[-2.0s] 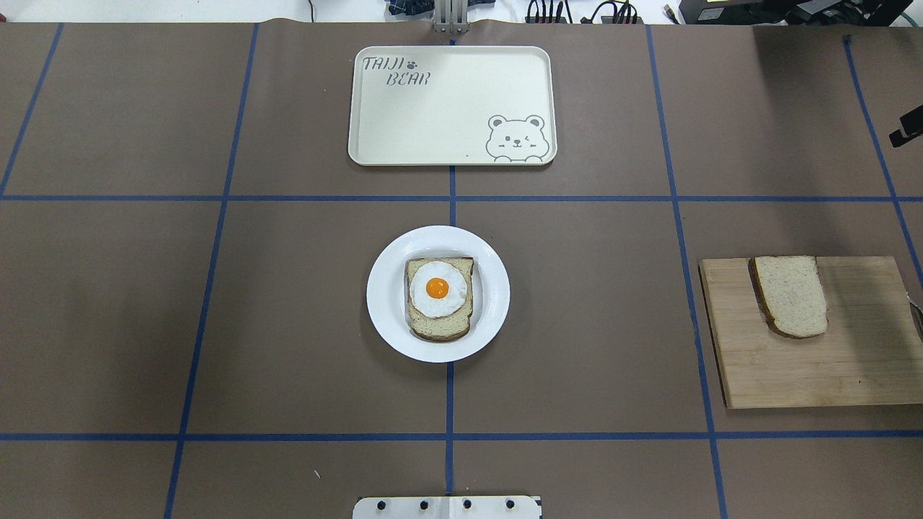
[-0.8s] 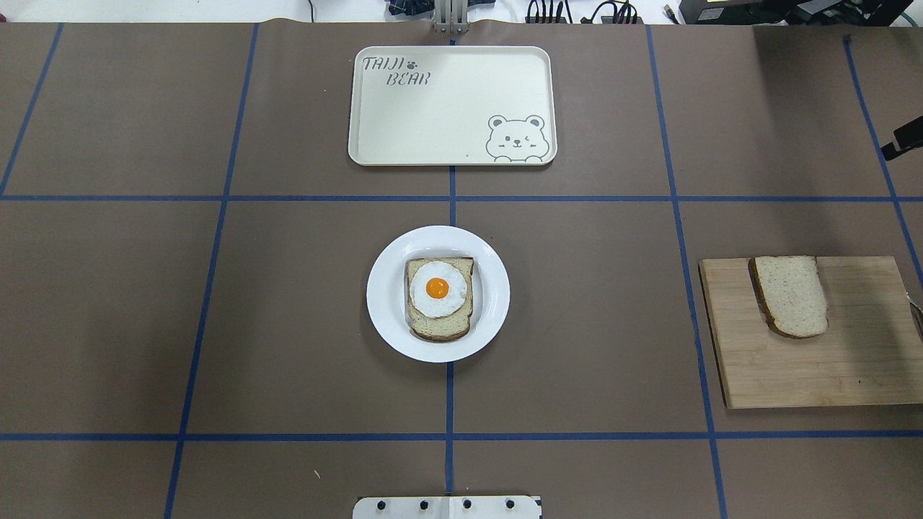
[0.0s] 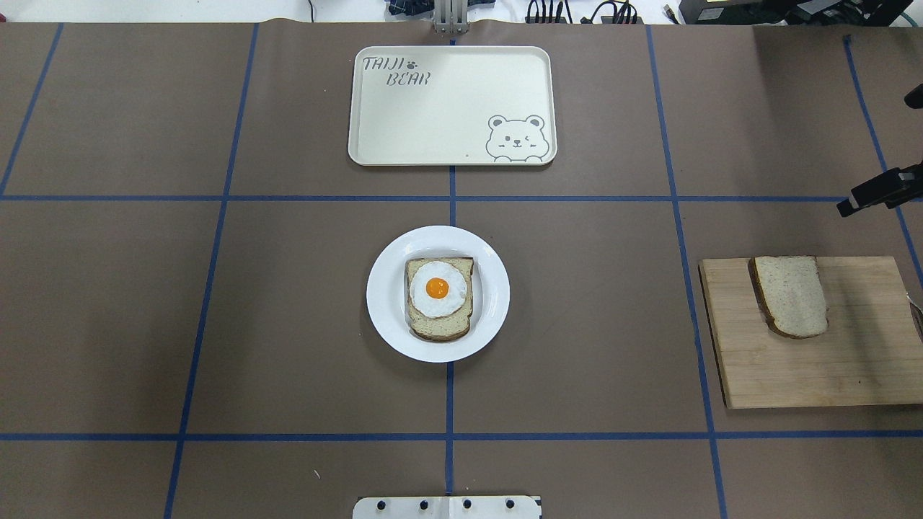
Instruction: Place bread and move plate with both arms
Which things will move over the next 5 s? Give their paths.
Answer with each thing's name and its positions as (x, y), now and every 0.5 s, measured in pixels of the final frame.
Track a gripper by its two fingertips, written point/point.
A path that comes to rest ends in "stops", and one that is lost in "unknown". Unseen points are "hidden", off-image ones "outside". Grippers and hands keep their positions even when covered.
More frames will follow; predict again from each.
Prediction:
robot's right gripper: (842, 205)/(885, 198) (812, 252)/(854, 251) (802, 275)/(847, 275) (801, 281)/(842, 282) (801, 283)/(839, 284) (804, 286)/(827, 287) (810, 293)/(816, 293) (816, 292)/(816, 292) (814, 284)/(815, 284) (799, 273)/(823, 275) (795, 277)/(819, 279)

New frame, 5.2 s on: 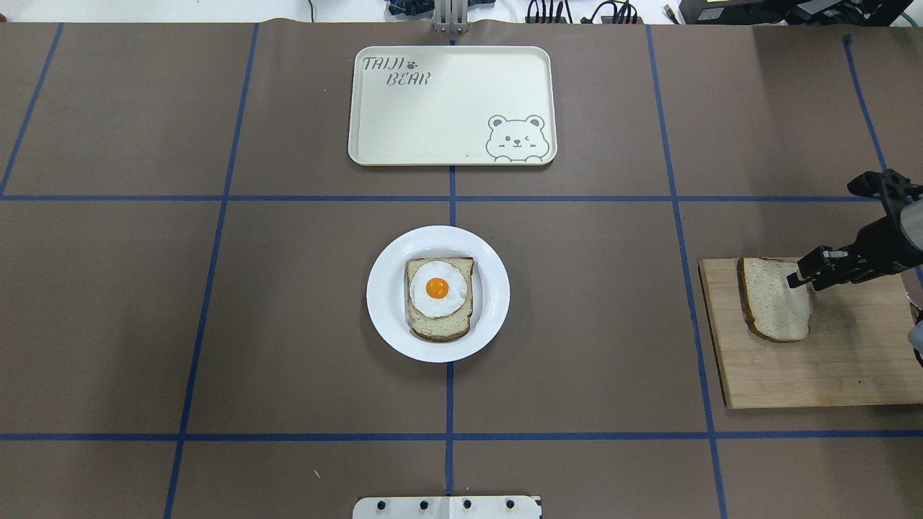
plain bread slice: (774, 298) (772, 299) (768, 300) (765, 300) (740, 281) (654, 242) (520, 254) (445, 284) (430, 303) (428, 300) (439, 299)
robot's right gripper: (791, 280)/(814, 282) (794, 283)/(805, 284) (801, 285)/(801, 285) (800, 282)/(801, 282) (786, 260)/(786, 260) (688, 208)/(689, 208) (547, 226)/(547, 226) (461, 263)/(462, 263) (447, 279)/(447, 279) (449, 275)/(449, 275) (449, 267)/(463, 271)

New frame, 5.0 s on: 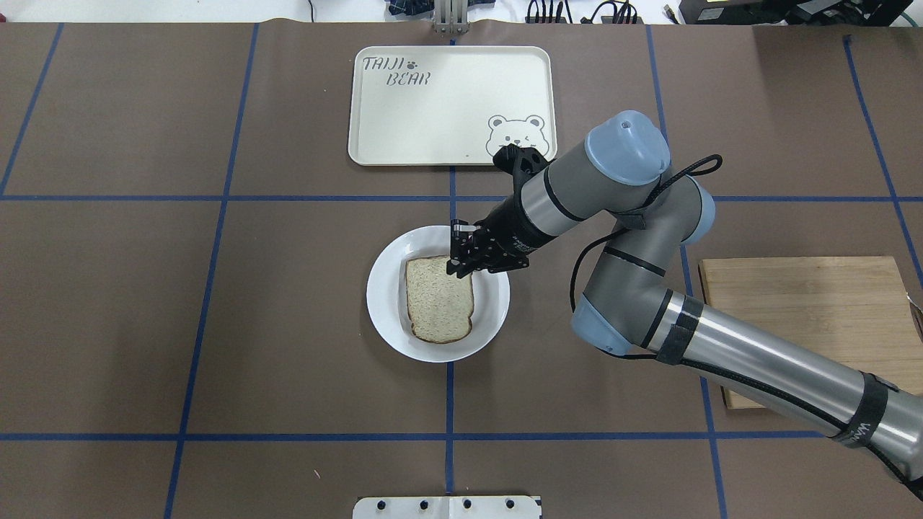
robot's left gripper: outside outside/(30, 190) (153, 234)/(197, 217) (288, 260)/(325, 233) (313, 271)/(341, 240) (327, 278)/(353, 246) (343, 290)/(366, 261) (363, 306)/(384, 282) (374, 320)/(392, 302) (379, 322)/(394, 305) (387, 324)/(401, 308)
robot's right gripper: (451, 268)/(459, 271) (468, 244)/(510, 260) (589, 200)/(631, 213) (721, 193)/(759, 197) (806, 182)/(847, 174) (868, 160)/(915, 144) (884, 151)/outside (881, 152)/outside (873, 156)/(920, 138) stops

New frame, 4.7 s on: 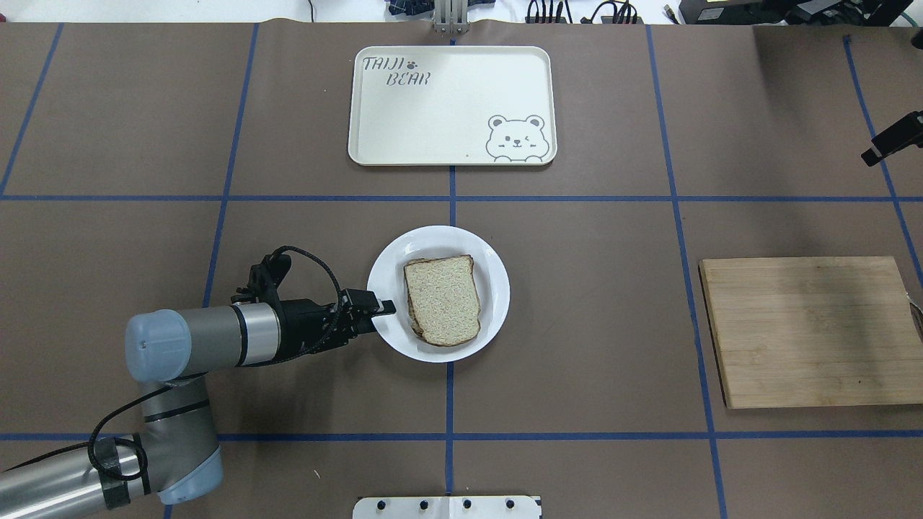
plain bread slice: (441, 300) (441, 300) (441, 300) (446, 300) (458, 287) (480, 226) (489, 143) (471, 103) (467, 88) (486, 82) (496, 85)
white round plate: (438, 294) (438, 294) (438, 294) (440, 294) (451, 282) (473, 222) (479, 142) (459, 107) (454, 92) (471, 88) (482, 90)
bread slice with fried egg: (438, 298) (438, 298) (438, 298) (442, 299) (452, 287) (474, 228) (482, 148) (464, 112) (459, 96) (478, 92) (487, 95)
robot's left gripper: (381, 324)/(396, 307) (390, 325)/(404, 311) (393, 327)/(405, 314) (400, 321)/(401, 320) (410, 308)/(411, 307) (435, 257)/(436, 255) (455, 180)/(456, 177) (444, 138)/(445, 136) (447, 132)/(447, 130) (466, 128)/(466, 125) (478, 128)/(479, 126)

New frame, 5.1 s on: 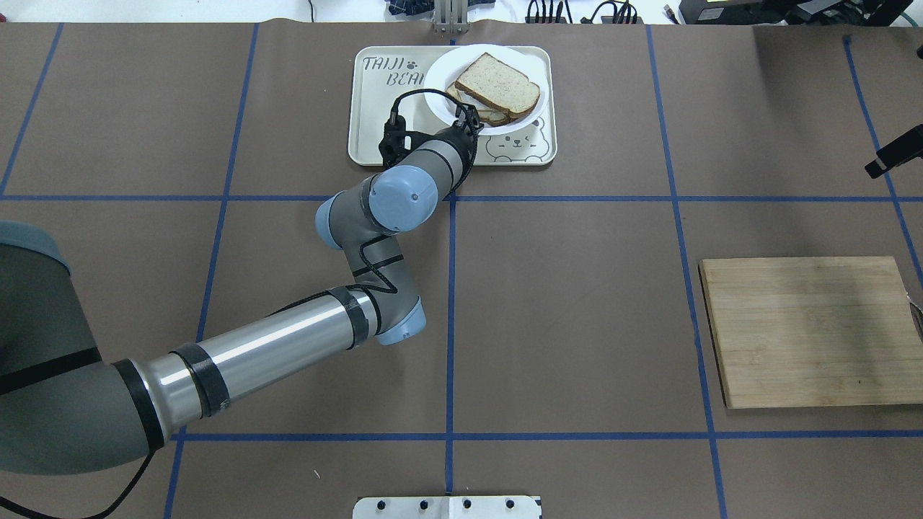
robot's left gripper: (478, 129)/(479, 126) (484, 136)/(486, 121) (442, 188)/(452, 140) (395, 188)/(411, 141) (296, 163)/(322, 128) (201, 172)/(240, 156) (53, 151)/(104, 153) outside outside outside outside
robot's right gripper: (872, 169)/(918, 151) (872, 170)/(917, 152) (865, 172)/(910, 153) (851, 173)/(895, 154) (857, 171)/(904, 155) (859, 163)/(907, 146) (899, 124)/outside outside outside outside (895, 138)/outside

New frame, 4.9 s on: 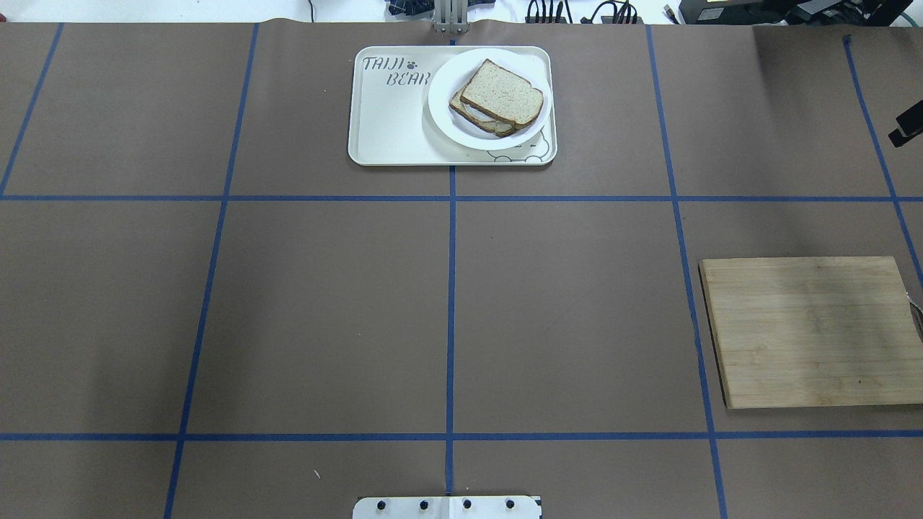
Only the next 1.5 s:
robot's right gripper: (897, 137)/outside (883, 152)/outside (885, 157)/outside (878, 162)/outside

